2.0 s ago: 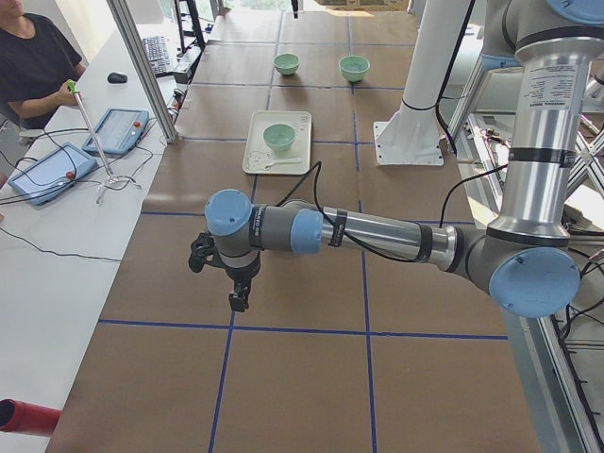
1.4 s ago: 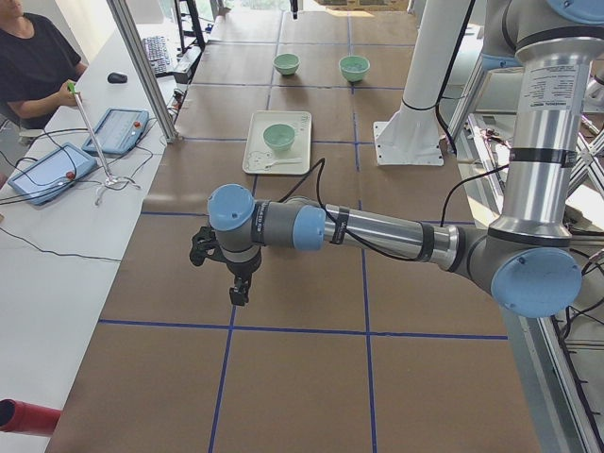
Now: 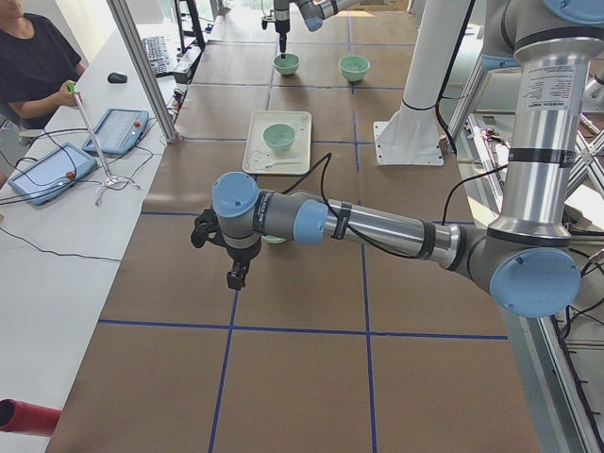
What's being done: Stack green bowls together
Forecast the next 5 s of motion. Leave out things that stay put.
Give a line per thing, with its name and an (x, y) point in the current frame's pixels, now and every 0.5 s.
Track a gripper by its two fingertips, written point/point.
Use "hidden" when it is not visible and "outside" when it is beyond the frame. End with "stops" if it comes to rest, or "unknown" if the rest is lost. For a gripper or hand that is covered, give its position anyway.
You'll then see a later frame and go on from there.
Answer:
green bowl: (286, 64) (284, 68) (282, 72) (281, 77) (283, 92) (281, 112) (279, 126) (279, 128) stops
right gripper: (283, 59)/(283, 55) (283, 62)/(283, 59) (283, 66)/(283, 63) (284, 72)/(284, 70) (287, 86)/(287, 84) (285, 106)/(285, 103) (284, 119)/(284, 116) stops

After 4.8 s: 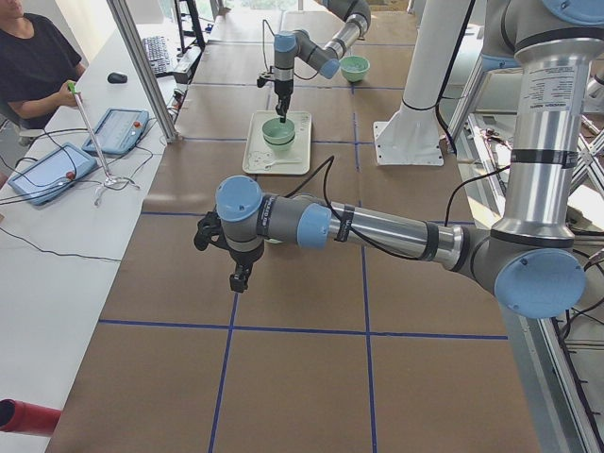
green bowl: (274, 230) (274, 230) (274, 230) (274, 230) (274, 230) (273, 226) (272, 200) (269, 135) (274, 130) stops
left gripper: (237, 292)/(241, 287) (246, 280)/(250, 275) (255, 269)/(259, 264) (262, 259)/(265, 254) (268, 253)/(270, 247) (272, 244)/(273, 238) (272, 218)/(273, 214) (269, 147)/(270, 144) (277, 141)/(277, 138) (282, 138)/(282, 135) (282, 140)/(282, 137)
right gripper: (282, 123)/(283, 119) (282, 113)/(283, 109) (281, 103)/(282, 100) (282, 97)/(283, 93) (282, 94)/(283, 91) (283, 92)/(284, 88) (285, 90)/(285, 86) (290, 80)/(291, 77) (291, 75)/(292, 73) stops

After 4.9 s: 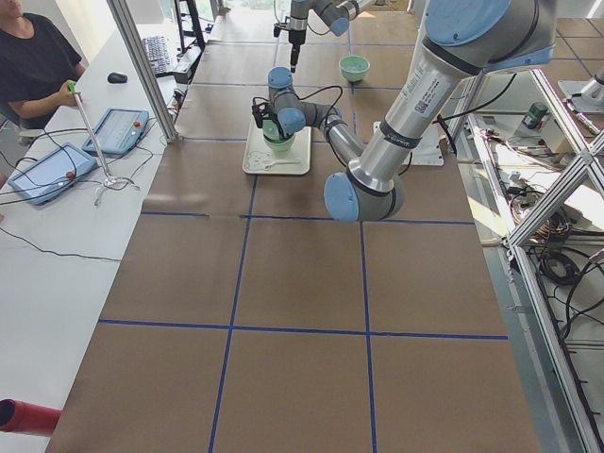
left gripper: (282, 140)/(282, 137) (282, 141)/(282, 137) (283, 144)/(283, 139) (283, 148)/(284, 142) (269, 197)/(271, 192) (253, 252)/(257, 246) (238, 306)/(242, 300) (247, 314)/(252, 309) (254, 314)/(258, 309) (256, 315)/(260, 310) (259, 317)/(263, 312)
right gripper: (293, 73)/(293, 70) (293, 73)/(293, 70) (292, 72)/(293, 69) (292, 71)/(293, 68) (292, 53)/(293, 51) (293, 34)/(294, 32) (293, 15)/(294, 13) stops

